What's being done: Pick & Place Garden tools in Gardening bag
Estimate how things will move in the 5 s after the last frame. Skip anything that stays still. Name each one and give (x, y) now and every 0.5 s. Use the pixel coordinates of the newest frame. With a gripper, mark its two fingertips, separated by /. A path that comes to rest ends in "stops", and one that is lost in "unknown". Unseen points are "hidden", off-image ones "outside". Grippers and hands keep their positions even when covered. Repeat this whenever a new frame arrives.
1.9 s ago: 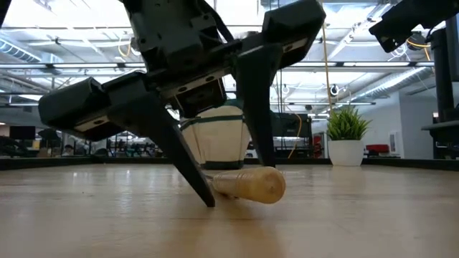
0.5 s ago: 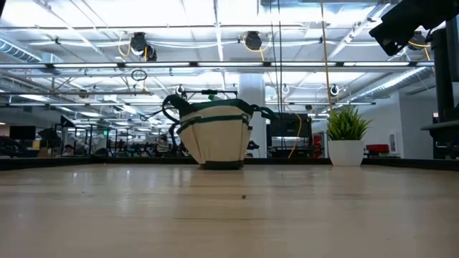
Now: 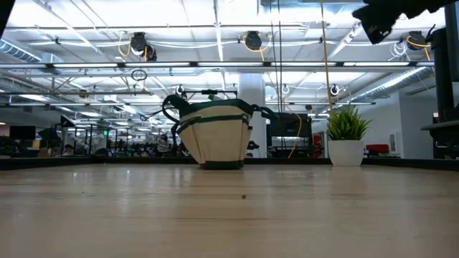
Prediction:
wooden-handled garden trowel: hidden hidden hidden hidden hidden (314, 7) (317, 8) (321, 8) (326, 9) (332, 11) (341, 11)
robot's left gripper: outside outside outside outside outside outside outside outside outside outside (316, 12)/outside
robot's right gripper: (363, 4)/(354, 18) outside outside outside outside outside outside outside (303, 3)/outside (308, 10)/(309, 5) outside

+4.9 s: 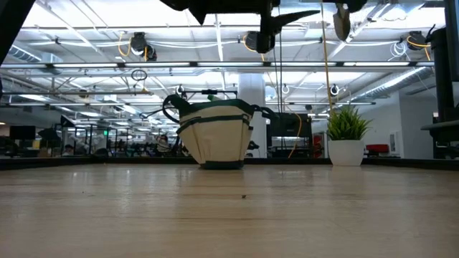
wooden-handled garden trowel: (341, 10) (339, 14) (343, 13) (313, 9) (270, 13) (244, 37) (239, 70) (238, 86) (238, 95) (238, 101) (239, 110)
robot's left gripper: (315, 8)/outside (296, 58)/(313, 27) (281, 65)/(298, 40) (208, 62)/(215, 41) (165, 62)/(166, 42) (153, 75)/(154, 55) (152, 76)/(153, 57) stops
robot's right gripper: outside outside (327, 3)/(327, 8) outside (264, 1)/(265, 6) (236, 27)/(238, 30) (228, 71)/(230, 73) (227, 88)/(229, 90) (227, 91)/(229, 93) (225, 92)/(229, 95) (225, 95)/(233, 101)

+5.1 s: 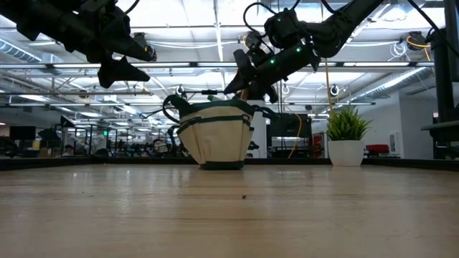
wooden-handled garden trowel: (239, 112) (243, 117) (243, 117) (243, 117) (244, 119) (245, 124) stops
robot's left gripper: (151, 79)/(151, 60) (149, 79)/(150, 61) (138, 69)/(139, 51) (138, 69)/(139, 50) (138, 70)/(138, 51) (138, 70)/(139, 51) (115, 64)/(115, 47) (113, 77)/(112, 59) (112, 93)/(112, 77) (112, 98)/(111, 82) (110, 92)/(106, 76)
robot's right gripper: (224, 93)/(232, 99) (243, 64)/(244, 66) (265, 69)/(265, 69) (255, 88)/(255, 88) (253, 92)/(253, 92) (251, 86)/(251, 86) (273, 67)/(273, 67) (311, 63)/(311, 63) (327, 66)/(327, 66) (332, 61)/(332, 61) (336, 67)/(336, 67)

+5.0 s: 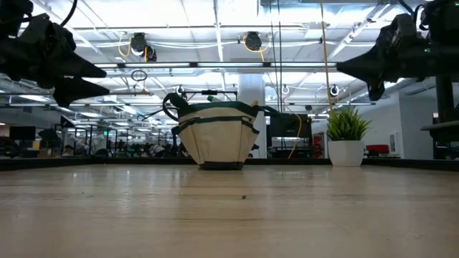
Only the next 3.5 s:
robot's left gripper: (110, 92)/(106, 76) (109, 97)/(105, 84) (109, 96)/(106, 85) (110, 94)/(108, 81) stops
robot's right gripper: (336, 67)/(336, 67) (340, 88)/(340, 88) (340, 94)/(340, 94) stops

